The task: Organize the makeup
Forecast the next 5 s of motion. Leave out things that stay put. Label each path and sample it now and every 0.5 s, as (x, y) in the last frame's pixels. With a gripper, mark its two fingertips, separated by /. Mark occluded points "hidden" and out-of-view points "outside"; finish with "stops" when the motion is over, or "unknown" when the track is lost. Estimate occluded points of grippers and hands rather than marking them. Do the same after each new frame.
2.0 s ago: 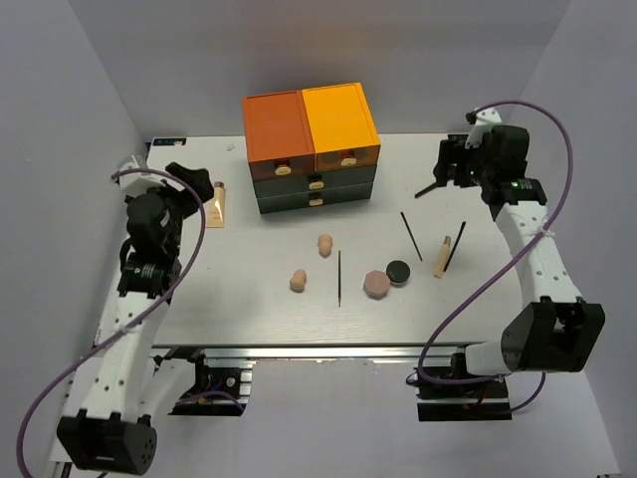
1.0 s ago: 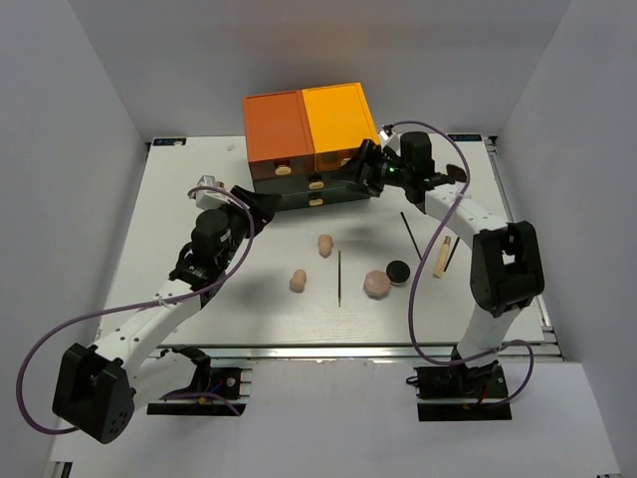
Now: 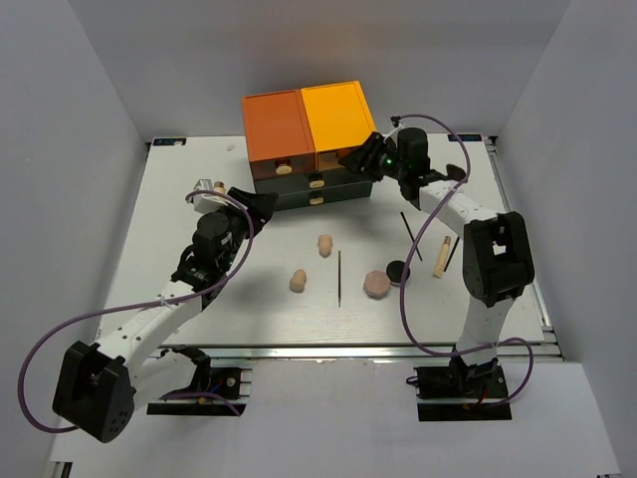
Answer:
small clear drawer of yellow box: (342, 139) (350, 170) (354, 179) stops
beige makeup sponge: (298, 281) (298, 281) (298, 281) hidden hidden (316, 207) hidden (373, 184) stops
robot's left gripper: (262, 207)/(276, 194) (253, 210)/(270, 196) (274, 227)/(300, 224) (295, 275)/(320, 284) (291, 276)/(301, 279) (313, 226)/(313, 226) (343, 166)/(359, 168) (327, 147)/(353, 147) (262, 226)/(281, 216) (242, 244)/(257, 230) (244, 247)/(261, 232)
robot's right gripper: (341, 161)/(348, 166) (352, 192)/(359, 196) (347, 207)/(363, 210) (355, 254)/(363, 240) (362, 265)/(368, 247) (361, 270)/(364, 262) (362, 258)/(371, 239) (350, 263)/(362, 239) (325, 266)/(340, 246) (318, 248)/(338, 235) (319, 251)/(332, 242)

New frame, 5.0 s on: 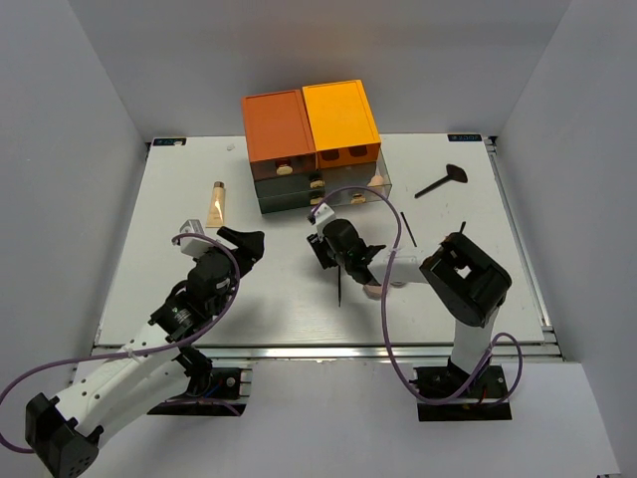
small clear drawer of yellow box: (353, 178) (353, 178) (353, 178) (353, 178) (353, 178) (353, 178) (352, 172) (346, 155) (343, 141) stops
beige makeup sponge: hidden (313, 257) (328, 214) (343, 170) (353, 178) (358, 185) (358, 185) hidden hidden hidden hidden
robot's left gripper: (244, 247)/(261, 232) (245, 245)/(261, 230) (252, 242)/(271, 227) (270, 229)/(290, 215) stops
robot's right gripper: (319, 251)/(331, 243) (314, 260)/(314, 260) (327, 190)/(327, 190) (346, 169)/(348, 166) (343, 180)/(361, 159) (363, 205)/(363, 205) (361, 205)/(361, 205) (358, 179)/(358, 179) (359, 159)/(359, 159) (351, 181)/(353, 170) (337, 154)/(338, 132)

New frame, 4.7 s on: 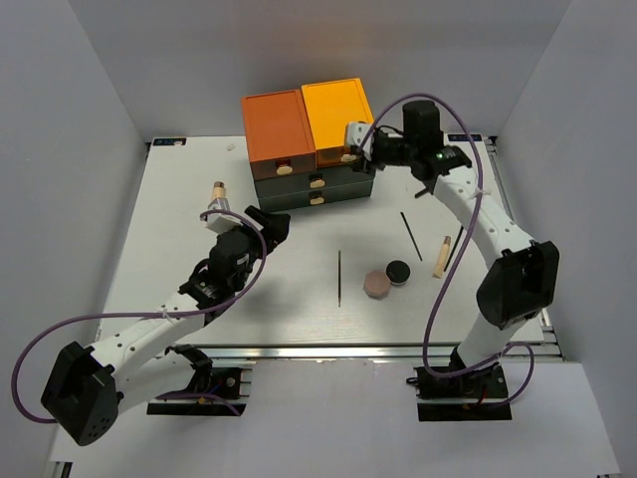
small clear drawer of orange box: (280, 149) (280, 149) (280, 149) (280, 149) (280, 149) (280, 149) (280, 149) (280, 149) (280, 149) (281, 162) (284, 181)
robot's left gripper: (267, 230)/(287, 215) (265, 230)/(284, 215) (265, 231)/(285, 216) (265, 231)/(285, 217) (265, 231)/(285, 217) (265, 231)/(285, 217) (270, 217)/(285, 204) (283, 194)/(286, 175) (291, 175)/(290, 156) (287, 172)/(286, 165) (291, 201)/(290, 192)
robot's right gripper: (343, 164)/(345, 142) (336, 164)/(337, 144) (337, 157)/(338, 142) (337, 147)/(337, 145) (338, 150)/(338, 148) (338, 164)/(339, 145) (340, 143)/(349, 113) (372, 183)/(386, 170) (373, 197)/(386, 187) (376, 200)/(388, 190) (376, 231)/(390, 210)

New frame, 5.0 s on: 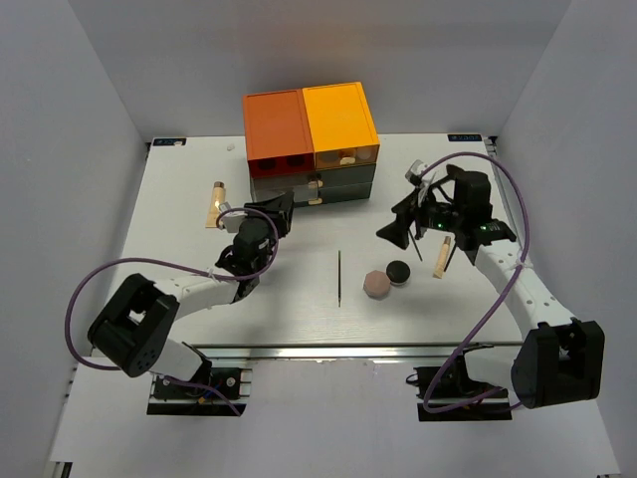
pink octagonal compact: (376, 284) (376, 284) (376, 284) (358, 254) (303, 183) (277, 172) hidden (281, 186) stops
round black powder jar: (398, 272) (398, 272) (398, 272) (398, 272) (398, 272) (398, 272) (398, 272) (398, 272) (398, 272) (398, 272) (395, 259)
robot's left gripper: (291, 201)/(290, 192) (282, 213)/(283, 189) (231, 246)/(247, 220) (221, 258)/(242, 233) (225, 257)/(246, 235) (224, 254)/(245, 232) (264, 230)/(269, 227) (377, 216)/(401, 224) (385, 262)/(409, 277) (386, 265)/(409, 284) (384, 258)/(403, 271)
robot's right gripper: (376, 231)/(390, 210) (374, 294)/(369, 265) (375, 295)/(373, 268) (370, 291)/(370, 269) (286, 172)/(300, 148) (270, 171)/(288, 154) (277, 151)/(291, 137) (424, 166)/(443, 163) (431, 199)/(451, 198) stops

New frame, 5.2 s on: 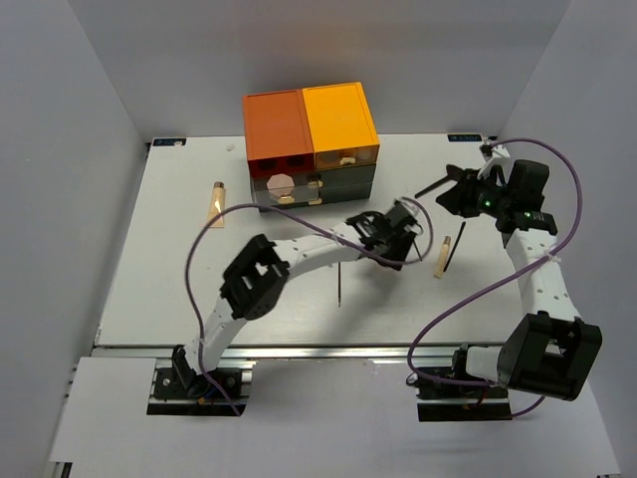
small clear drawer of orange box: (284, 181) (284, 181) (284, 182) (284, 182) (284, 182) (284, 182) (281, 154) (280, 150) (280, 149) (280, 145) (280, 143)
pink octagonal compact: (281, 186) (281, 186) (281, 186) (281, 186) (281, 186) (281, 186) hidden hidden hidden (264, 158) (263, 158)
round black powder jar: (394, 254) (306, 149) (300, 168) (301, 177) (304, 183) (304, 183) (301, 165) (299, 163) (299, 161) (298, 158) (298, 156)
robot's left gripper: (376, 251)/(396, 261) (293, 147)/(316, 138) (285, 174)/(308, 165) (283, 174)/(312, 164) (292, 182)/(292, 182) (289, 211)/(289, 211) (287, 181)/(301, 176) (295, 174)/(295, 174) (299, 216)/(308, 204) (311, 192)/(318, 177) (318, 190)/(319, 179)
robot's right gripper: (437, 198)/(442, 197) (435, 205)/(435, 205) (433, 207)/(433, 207) (431, 210)/(431, 210) (427, 211)/(427, 211) (424, 213)/(424, 213) (425, 213)/(425, 213) (422, 216)/(422, 216) (410, 223)/(415, 220) stops

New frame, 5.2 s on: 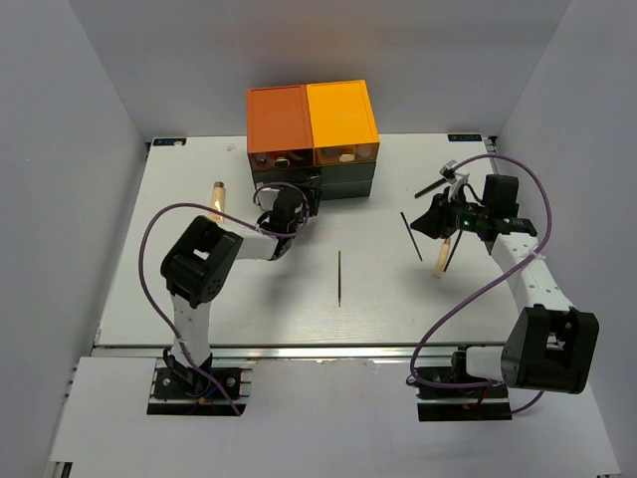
wide clear drawer with gold handle: (314, 160) (314, 160) (314, 160) (315, 184) (316, 190) stops
thin black makeup brush: (411, 236) (411, 236) (411, 236) (411, 236) (411, 236) (411, 236) (411, 236) (414, 235) (414, 225) (367, 194) (332, 160)
robot's left gripper: (319, 191)/(320, 178) (311, 187)/(309, 171) (317, 184)/(316, 177) (320, 214)/(319, 203) (309, 218)/(309, 199) (283, 220)/(308, 211) (289, 238)/(317, 238) (298, 254)/(325, 258) (302, 261)/(329, 267) (307, 274)/(333, 281) (316, 269)/(342, 277)
robot's right gripper: (411, 224)/(415, 221) (411, 225)/(415, 222) (411, 225)/(415, 222) (411, 225)/(415, 221) (407, 228)/(415, 226) (409, 237)/(418, 235) (406, 236)/(413, 234) (414, 234)/(414, 234) (418, 221)/(418, 221) (365, 191)/(365, 191) (333, 167)/(333, 167)

